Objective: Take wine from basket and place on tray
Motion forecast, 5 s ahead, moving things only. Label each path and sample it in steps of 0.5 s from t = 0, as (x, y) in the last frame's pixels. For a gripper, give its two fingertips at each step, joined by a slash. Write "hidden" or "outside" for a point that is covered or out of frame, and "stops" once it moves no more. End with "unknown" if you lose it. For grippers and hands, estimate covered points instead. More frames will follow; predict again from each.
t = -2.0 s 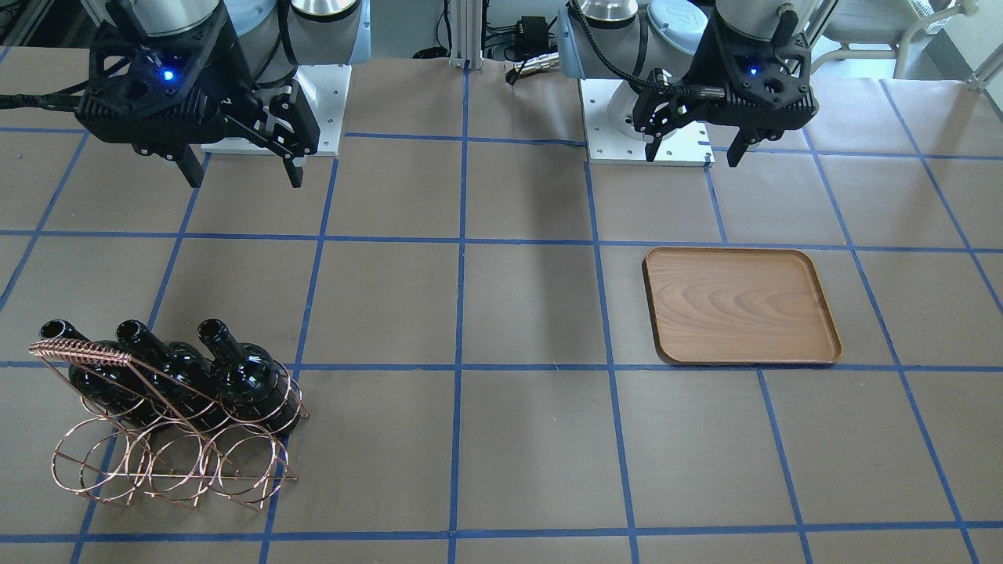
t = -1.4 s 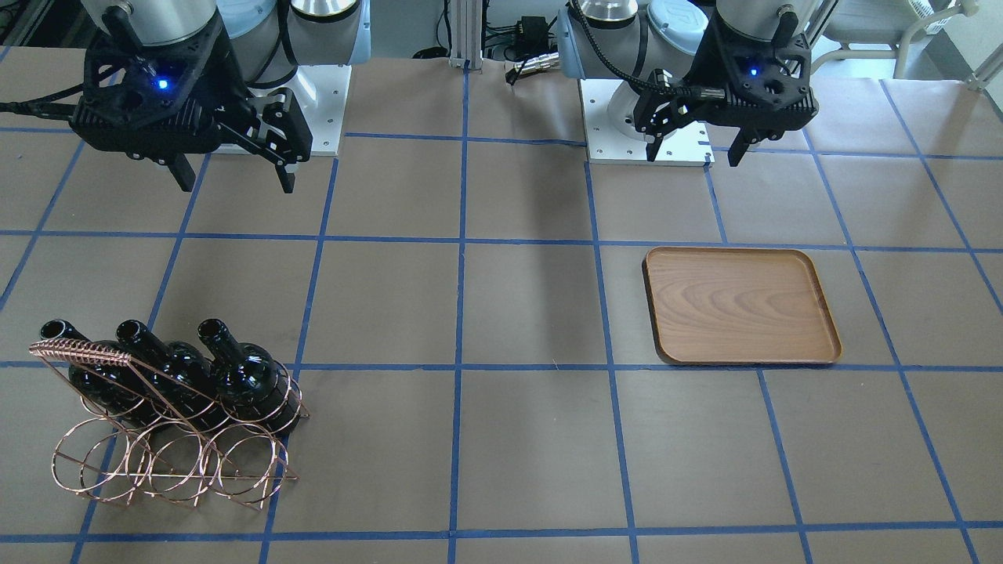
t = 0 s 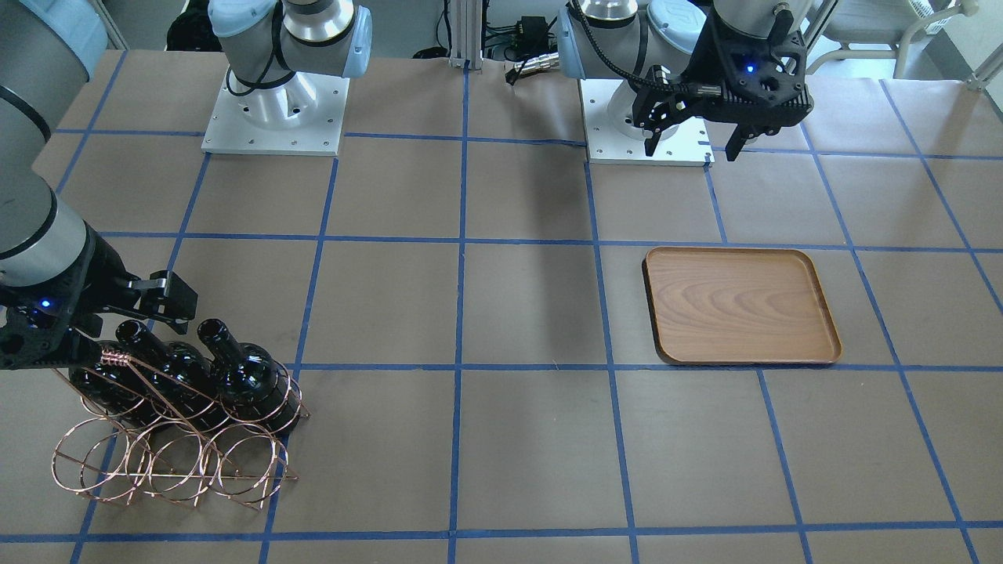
dark wine bottle: (182, 378) (182, 378) (182, 378) (204, 329) (234, 264) (308, 239) (423, 253) (539, 268) stops
robot's left gripper: (725, 157)/(651, 154) (725, 158)/(650, 155) (727, 159)/(653, 156) (731, 159)/(657, 157) (740, 159)/(665, 158) (775, 162)/(701, 164) (803, 163)/(729, 167) (813, 166)/(741, 172) (814, 169)/(744, 176) (809, 176)/(739, 182) (758, 176)/(686, 178)
robot's right gripper: (181, 324)/(100, 326) (176, 338)/(112, 339) (156, 342)/(127, 342) (104, 298)/(69, 298) (154, 185)/(120, 183) (325, 182)/(297, 176) (483, 208)/(461, 199) (554, 220)/(533, 211) (562, 225)/(541, 216) (573, 231)/(519, 211) (494, 235)/(422, 218)

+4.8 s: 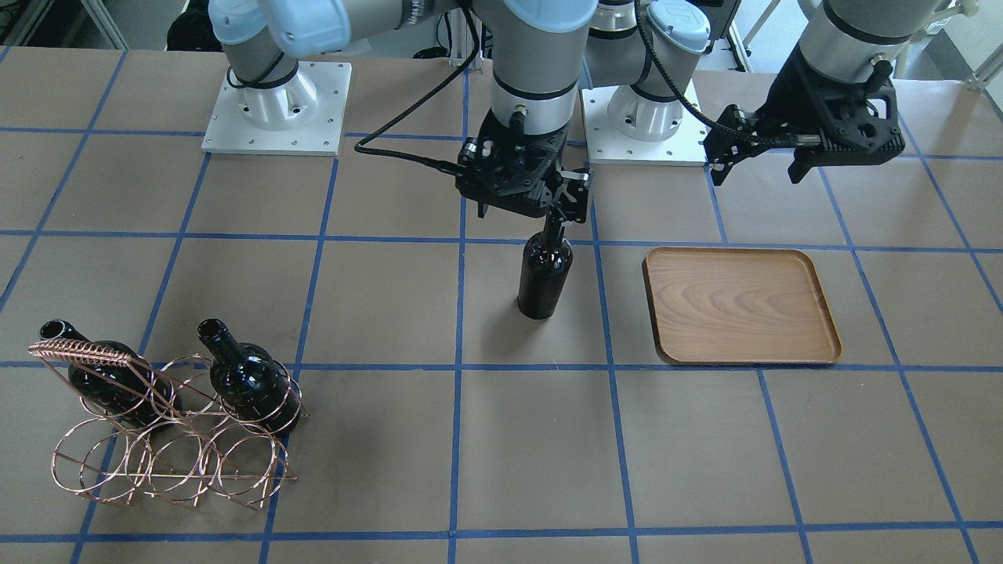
dark wine bottle: (544, 271) (544, 271) (544, 271) (544, 271) (544, 271) (543, 271) (541, 271) (573, 277) (633, 288) (692, 282) (752, 272)
robot's left gripper: (789, 178)/(717, 181) (702, 172)/(629, 171) (618, 194)/(549, 187) (587, 215)/(522, 204) (580, 231)/(521, 220) (570, 234)/(532, 226) (567, 234)/(535, 227) (567, 234)/(545, 229) (651, 240)/(626, 237) (763, 239)/(738, 235) (800, 231)/(777, 226)
robot's right gripper: (548, 233)/(481, 213) (408, 237)/(331, 227) (264, 228)/(180, 227) (247, 208)/(164, 204) (254, 210)/(167, 207) (251, 205)/(161, 201) (251, 195)/(161, 192) (251, 194)/(161, 191) (251, 194)/(161, 191) (252, 189)/(162, 186) (254, 186)/(164, 184)

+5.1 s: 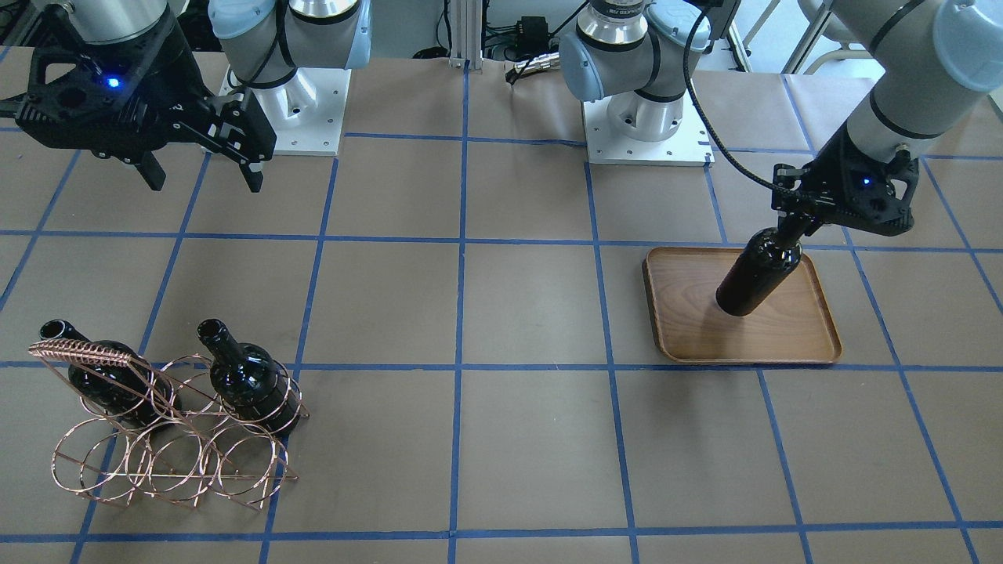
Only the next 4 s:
robot's left gripper: (804, 230)/(780, 225) (817, 231)/(795, 226) (816, 234)/(794, 229) (835, 230)/(784, 220) (857, 186)/(787, 184) (770, 163)/(695, 165) (694, 159)/(620, 158) (699, 161)/(624, 150) (716, 160)/(640, 152)

